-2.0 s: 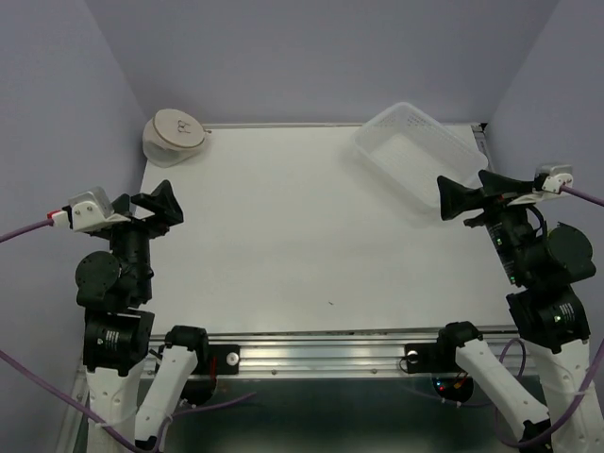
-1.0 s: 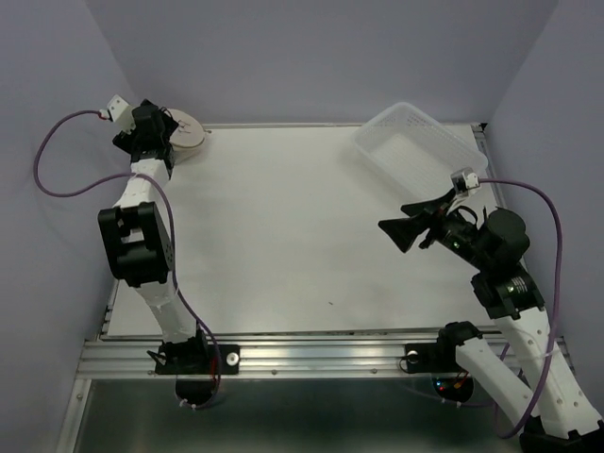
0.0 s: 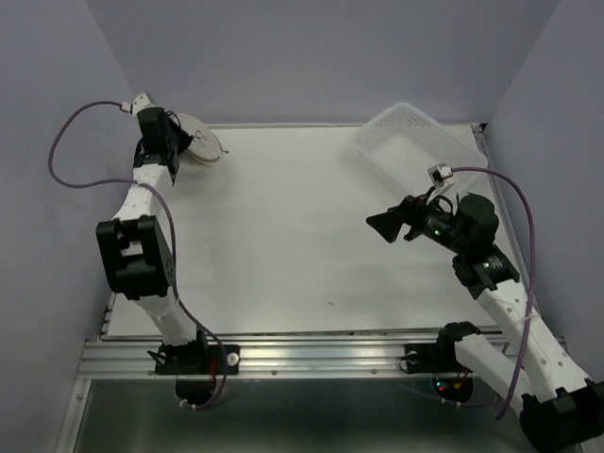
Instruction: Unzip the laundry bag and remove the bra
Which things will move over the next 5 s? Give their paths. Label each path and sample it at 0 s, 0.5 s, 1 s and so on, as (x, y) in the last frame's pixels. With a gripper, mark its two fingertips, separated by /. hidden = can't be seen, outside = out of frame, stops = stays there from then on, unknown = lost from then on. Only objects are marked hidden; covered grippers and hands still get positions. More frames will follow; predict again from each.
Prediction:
round white mesh laundry bag: (194, 141) (294, 235) (298, 255) (302, 250) (305, 244) (304, 236) (304, 236) (307, 236) (306, 233) (305, 230) (304, 228)
robot's left gripper: (187, 134)/(187, 134) (282, 224)/(283, 224) (250, 228)/(275, 221) (261, 263)/(268, 258) (276, 229)/(276, 229) (264, 213)/(282, 206) (268, 249)/(283, 241) (285, 241)/(285, 241) (286, 235)/(286, 235) stops
robot's right gripper: (367, 219)/(385, 210) (351, 232)/(366, 225) (324, 265)/(342, 253) (314, 279)/(332, 265) (301, 279)/(320, 266) (303, 261)/(324, 250) (310, 252)/(333, 243) (308, 262)/(330, 251) (303, 269)/(322, 260) (296, 264)/(308, 259) (304, 261)/(307, 260)

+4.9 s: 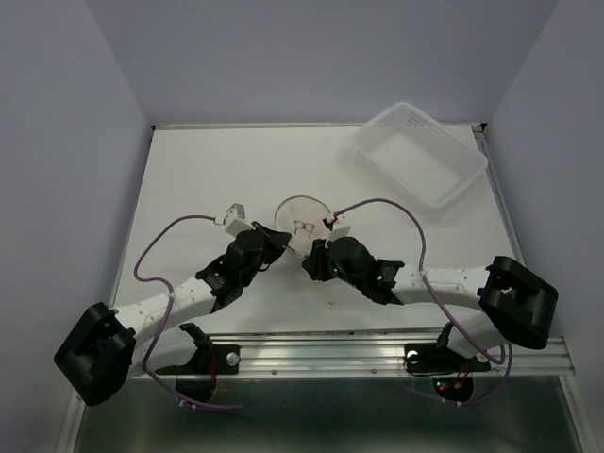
round white mesh laundry bag: (304, 227) (303, 228) (302, 229) (301, 238) (295, 235) (292, 232) (295, 226) (304, 220) (320, 222) (328, 226) (333, 228)
robot's left gripper: (289, 234)/(289, 234) (288, 235)/(288, 235) (282, 236)/(282, 236) (262, 221)/(282, 207) (272, 251)/(290, 236) (280, 261)/(293, 248) (287, 238)/(287, 238) (288, 234)/(288, 234) (269, 220)/(292, 210) (285, 238)/(306, 227) (306, 228)/(310, 226)
robot's right gripper: (302, 262)/(308, 260) (307, 261)/(307, 261) (338, 246)/(338, 246) (327, 259)/(327, 259) (315, 254)/(315, 254) (311, 253)/(311, 253) (324, 245)/(324, 245) (338, 239)/(338, 239) (331, 252)/(331, 252) (321, 249)/(321, 249) (318, 251)/(318, 251)

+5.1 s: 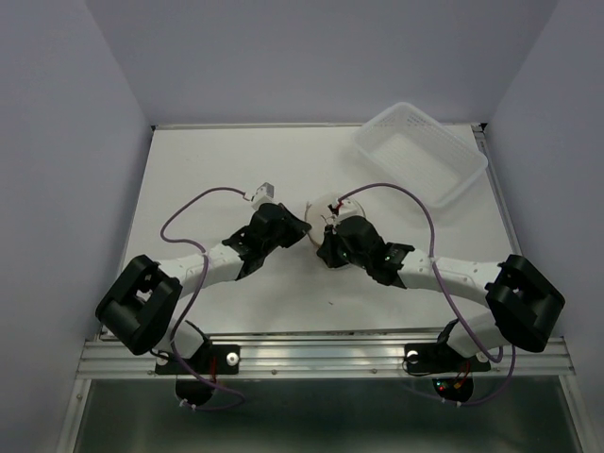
round white mesh laundry bag: (335, 229) (317, 226) (319, 230) (317, 233) (314, 235) (314, 236) (302, 230) (309, 237) (306, 237) (306, 236) (308, 232)
pink bra: hidden (316, 238) (317, 241) (314, 242) (311, 243) (311, 243) (301, 241) stops
robot's left gripper: (309, 226)/(309, 226) (292, 218)/(292, 218) (281, 214)/(290, 210) (285, 225)/(306, 215) (281, 247)/(301, 234) (297, 233)/(299, 232) (281, 222)/(281, 222) (279, 216)/(297, 210) (283, 229)/(306, 219) (291, 242)/(298, 238) (291, 229)/(291, 229)
robot's right gripper: (318, 251)/(318, 251) (341, 237)/(341, 237) (345, 236)/(345, 236) (317, 248)/(317, 248) (308, 251)/(308, 251) (306, 254)/(306, 254) (333, 243)/(333, 243) (332, 248)/(332, 248) (318, 259)/(318, 259) (310, 257)/(310, 257) (328, 253)/(328, 253)

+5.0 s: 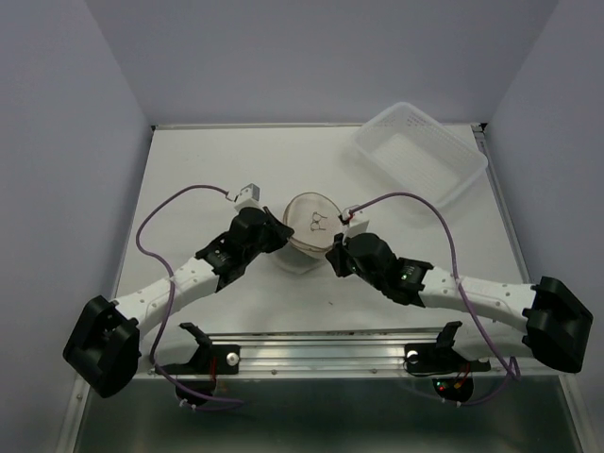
robot's left gripper: (290, 229)/(290, 229) (278, 224)/(296, 216) (284, 239)/(307, 230) (292, 244)/(299, 240) (292, 235)/(292, 235) (292, 238)/(292, 238) (278, 249)/(295, 242) (266, 207)/(288, 203) (283, 210)/(299, 210) (288, 210)/(297, 210) (292, 213)/(292, 213)
robot's right gripper: (328, 253)/(328, 253) (332, 253)/(332, 253) (315, 253)/(315, 253) (310, 253)/(310, 253) (320, 249)/(320, 249) (324, 249)/(324, 249) (328, 256)/(332, 254) (315, 250)/(336, 239) (309, 249)/(331, 237) (310, 250)/(332, 237) (302, 252)/(323, 240)

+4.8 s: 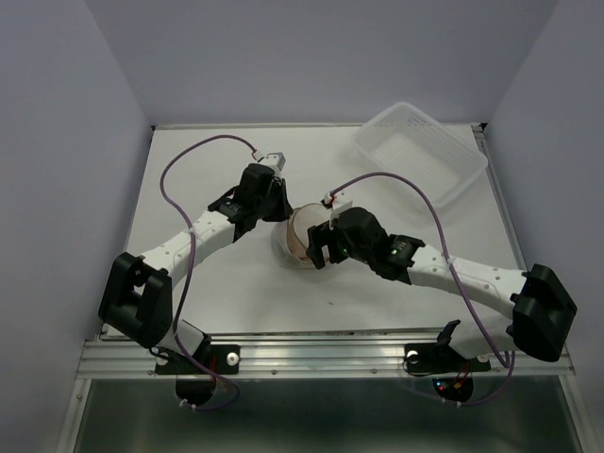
round white mesh laundry bag: (306, 236) (304, 238) (304, 237) (305, 238) (313, 246) (322, 252) stops
robot's left gripper: (292, 211)/(292, 211) (288, 219)/(288, 219) (288, 220)/(288, 220) (283, 221)/(283, 221) (280, 223)/(280, 223) (282, 220)/(282, 220) (282, 219)/(282, 219) (282, 221)/(282, 221) (283, 224)/(283, 224) stops
robot's right gripper: (307, 251)/(329, 239) (292, 242)/(306, 235) (293, 237)/(293, 237) (315, 223)/(315, 223) (358, 242)/(358, 242) (370, 252)/(391, 254) (325, 247)/(349, 244) (315, 254)/(336, 257) (308, 255)/(329, 260) (301, 249)/(318, 253) (311, 239)/(311, 239)

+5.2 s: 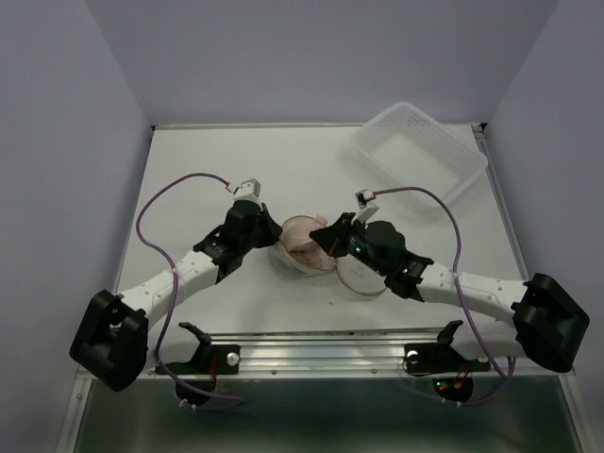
pink bra: (307, 240) (308, 235) (311, 192) (377, 124) (412, 112) (398, 141) (400, 152) stops
robot's left gripper: (281, 228)/(281, 228) (277, 228)/(277, 228) (272, 226)/(272, 226) (271, 226)/(271, 226) (271, 224)/(271, 224) (271, 224)/(271, 224) (271, 224)/(271, 224) (271, 224)/(271, 224) (269, 231)/(269, 231) (269, 233)/(269, 233) (269, 237)/(269, 237)
robot's right gripper: (311, 232)/(311, 232) (316, 230)/(316, 230) (328, 194)/(328, 194) (385, 119)/(385, 119) (425, 110)/(425, 110) (401, 132)/(401, 132) (400, 151)/(419, 162) (419, 127)/(444, 138) (320, 218)/(338, 214) (293, 256)/(305, 251) (292, 250)/(309, 244)

